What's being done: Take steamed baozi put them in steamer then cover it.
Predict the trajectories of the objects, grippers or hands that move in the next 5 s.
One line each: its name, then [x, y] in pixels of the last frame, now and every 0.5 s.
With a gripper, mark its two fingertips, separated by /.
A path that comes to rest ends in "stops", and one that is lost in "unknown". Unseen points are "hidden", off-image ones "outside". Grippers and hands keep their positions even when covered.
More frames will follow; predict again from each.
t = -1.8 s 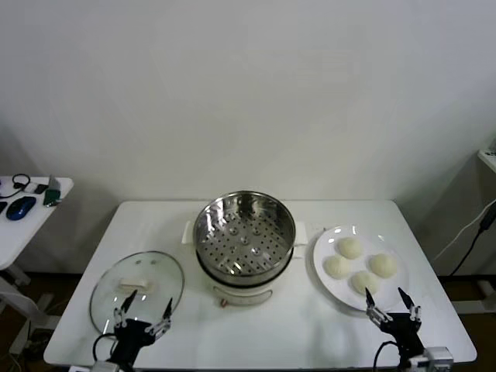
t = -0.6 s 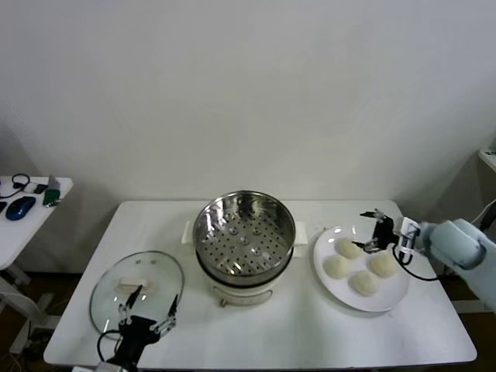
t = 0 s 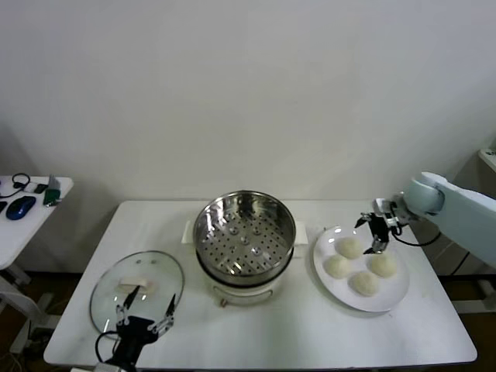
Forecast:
white baozi: [350, 248] [350, 248] [349, 247] [346, 240] [320, 202] [270, 203] [253, 216] [246, 219] stops
robot's right gripper: [354, 226]/[362, 251] [347, 233]/[356, 257] [348, 237]/[354, 257] [343, 228]/[350, 247] [300, 181]/[314, 200] [248, 203]/[272, 212] [241, 215]/[263, 220] [234, 215]/[258, 221] [253, 195]/[280, 209] [339, 208]/[356, 235] [348, 244]/[357, 272]

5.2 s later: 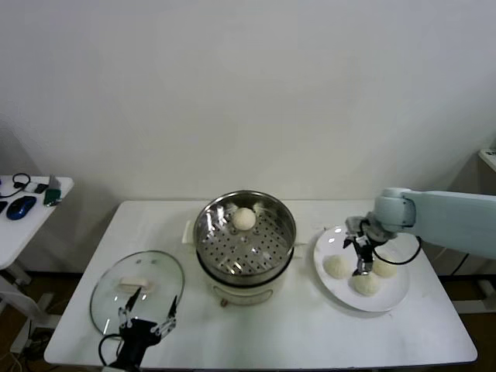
white baozi: [336, 267] [336, 267] [335, 265] [335, 226] [276, 199] [237, 217] [225, 236] stops
robot's right gripper: [344, 248]/[352, 276] [337, 251]/[343, 277] [335, 253]/[339, 275] [334, 207]/[340, 229] [263, 183]/[270, 207] [230, 215]/[236, 239] [223, 223]/[228, 246] [225, 217]/[232, 245] [300, 193]/[311, 221] [366, 242]/[378, 272] [372, 263]/[382, 292]

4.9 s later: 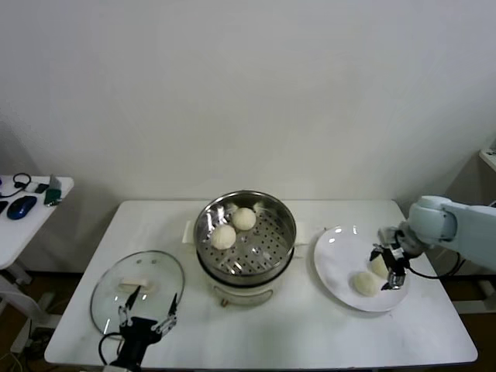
white baozi: [365, 283] [365, 283] [365, 279] [356, 252] [313, 205] [261, 231] [247, 260] stops
robot's right gripper: [372, 261]/[382, 291] [368, 267]/[377, 296] [366, 271]/[373, 294] [357, 233]/[367, 255] [296, 189]/[316, 208] [246, 232]/[272, 240] [236, 254]/[261, 260] [232, 249]/[262, 257] [298, 198]/[324, 220] [377, 225]/[390, 254] [387, 244]/[395, 271]

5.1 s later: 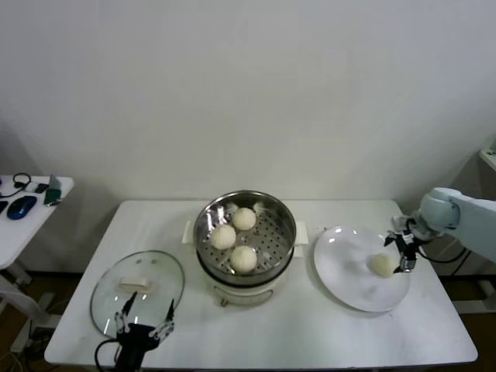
white baozi: [383, 265] [383, 265] [379, 253] [339, 193] [277, 208] [270, 232] [269, 236] stops
robot's left gripper: [137, 291]/[173, 298] [138, 293]/[173, 300] [139, 291]/[174, 297] [141, 288]/[177, 296] [139, 288]/[175, 295] [139, 287]/[175, 294] [139, 286]/[175, 293] [141, 285]/[177, 292] [135, 276]/[171, 283] [126, 268]/[163, 275] [108, 271]/[147, 279]
robot's right gripper: [386, 246]/[394, 273] [382, 252]/[389, 276] [380, 246]/[385, 266] [331, 181]/[337, 203] [276, 200]/[283, 223] [271, 222]/[277, 243] [266, 218]/[273, 246] [268, 185]/[268, 213] [311, 140]/[291, 160] [375, 165]/[347, 175] [389, 254]/[360, 259]

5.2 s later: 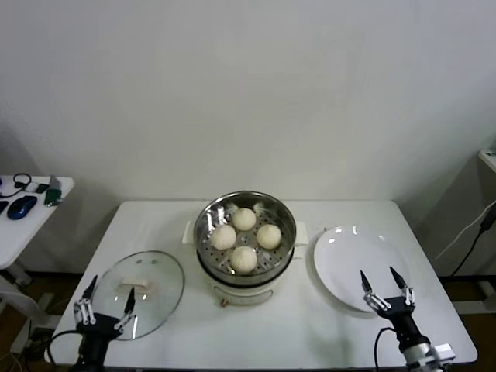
glass lid with cream handle: [137, 295] [137, 295] [137, 295] [137, 295] [136, 293] [129, 285] [123, 249] [160, 227] [205, 221] [240, 224] [251, 228]
robot's left gripper: [98, 275]/[135, 286] [110, 279]/[127, 295] [119, 271]/[129, 287] [124, 263]/[132, 279] [130, 266]/[133, 274] [128, 269]/[128, 271] [109, 228]/[110, 229] [142, 196]/[144, 198] [196, 193]/[196, 195] [235, 196]/[235, 198] [245, 202]/[245, 204]
robot's right gripper: [391, 266]/[362, 270] [394, 282]/[363, 283] [397, 291]/[366, 291] [398, 292]/[367, 292] [398, 293]/[366, 292] [398, 291]/[366, 290] [397, 291]/[364, 291] [392, 290]/[360, 290] [392, 292]/[360, 291] [397, 296]/[365, 295] [403, 296]/[371, 295]

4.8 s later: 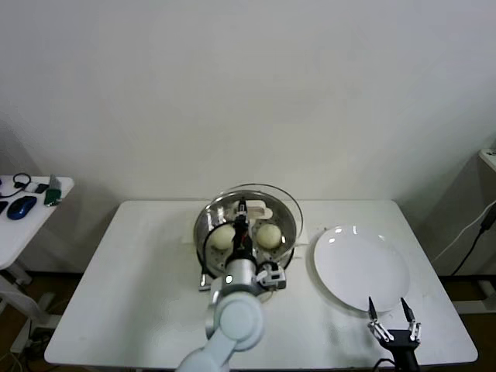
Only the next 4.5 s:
glass lid with cream handle: [253, 226] [247, 231] [245, 233] stops
robot's left gripper: [244, 198]/[244, 200] [244, 204]/[244, 206] [242, 205]/[242, 207] [239, 205]/[239, 207] [237, 206]/[238, 208] [238, 203]/[240, 214] [233, 201]/[246, 225] [184, 209]/[214, 228] [137, 244]/[171, 250] [130, 270]/[163, 272]
robot's right gripper: [402, 296]/[370, 295] [405, 295]/[373, 294] [405, 295]/[372, 293] [404, 295]/[372, 293] [404, 295]/[371, 294] [403, 294]/[371, 293] [404, 295]/[371, 293] [403, 293]/[371, 290] [396, 294]/[364, 292] [392, 294]/[360, 292]

